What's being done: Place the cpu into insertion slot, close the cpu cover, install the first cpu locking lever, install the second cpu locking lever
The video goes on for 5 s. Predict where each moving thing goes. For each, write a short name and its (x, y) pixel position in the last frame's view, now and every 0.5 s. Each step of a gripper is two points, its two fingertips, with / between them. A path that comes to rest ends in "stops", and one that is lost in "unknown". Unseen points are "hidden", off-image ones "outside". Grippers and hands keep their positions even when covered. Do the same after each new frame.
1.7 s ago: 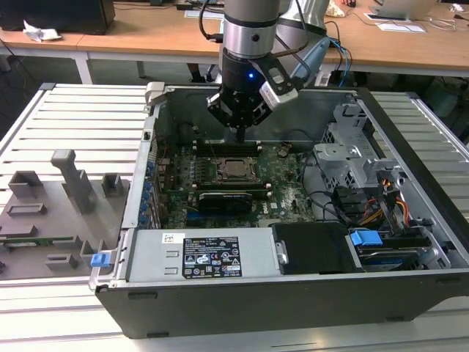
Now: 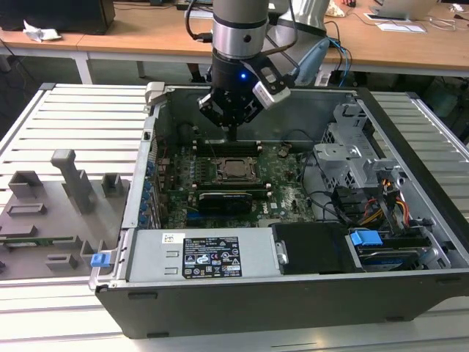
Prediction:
first metal CPU locking lever: (213, 150) (213, 150) (213, 150) (213, 150) (213, 150) (213, 150) (213, 150) (213, 150) (213, 150) (217, 150) (222, 150)
gripper: (231, 141)/(231, 141) (223, 141)/(223, 141) (221, 143)/(221, 143) (217, 145)/(217, 145) (211, 145)/(211, 145) (206, 146)/(205, 146) (202, 145)/(202, 145) (201, 144)/(201, 144) (201, 142)/(201, 142) (203, 141)/(202, 141) (216, 141)/(216, 141)

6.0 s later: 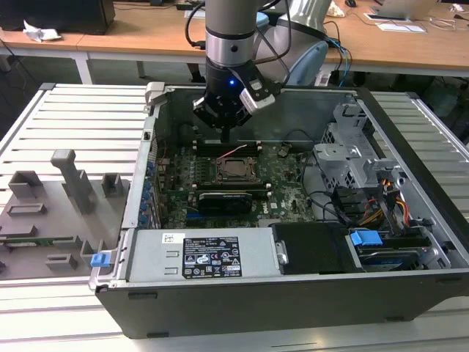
gripper: (225, 142)/(225, 142) (225, 142)/(225, 142) (226, 142)/(226, 142) (227, 143)/(226, 143) (228, 144)/(227, 144) (229, 145)/(228, 145) (231, 147)/(231, 147) (232, 147)/(232, 147) stops

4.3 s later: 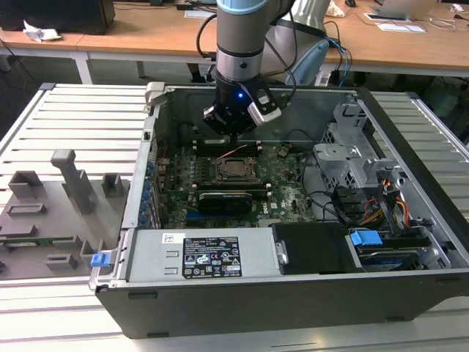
gripper: (233, 147)/(232, 147) (234, 147)/(234, 147) (235, 149)/(235, 149) (237, 150)/(237, 150) (239, 152)/(239, 152) (240, 153)/(240, 153) (241, 154)/(240, 154) stops

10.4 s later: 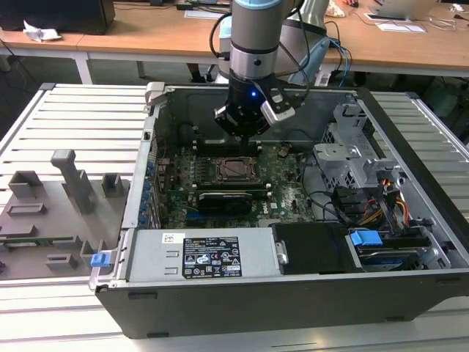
gripper: (244, 149)/(243, 149) (244, 150)/(243, 150) (244, 152)/(244, 152) (244, 155)/(244, 155) (245, 153)/(244, 153) (245, 153)/(244, 153) (245, 157)/(245, 157) (246, 160)/(246, 160) (246, 163)/(246, 163) (246, 169)/(246, 169) (242, 172)/(242, 172)

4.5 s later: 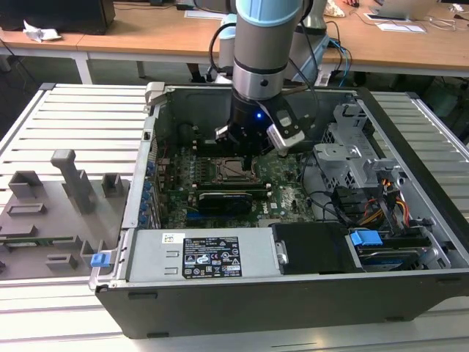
gripper: (246, 169)/(246, 169) (242, 172)/(242, 172) (232, 173)/(232, 173) (231, 176)/(231, 176) (227, 177)/(227, 177) (223, 178)/(223, 178) (222, 179)/(222, 179) (221, 179)/(221, 179) (220, 181)/(220, 181) stops

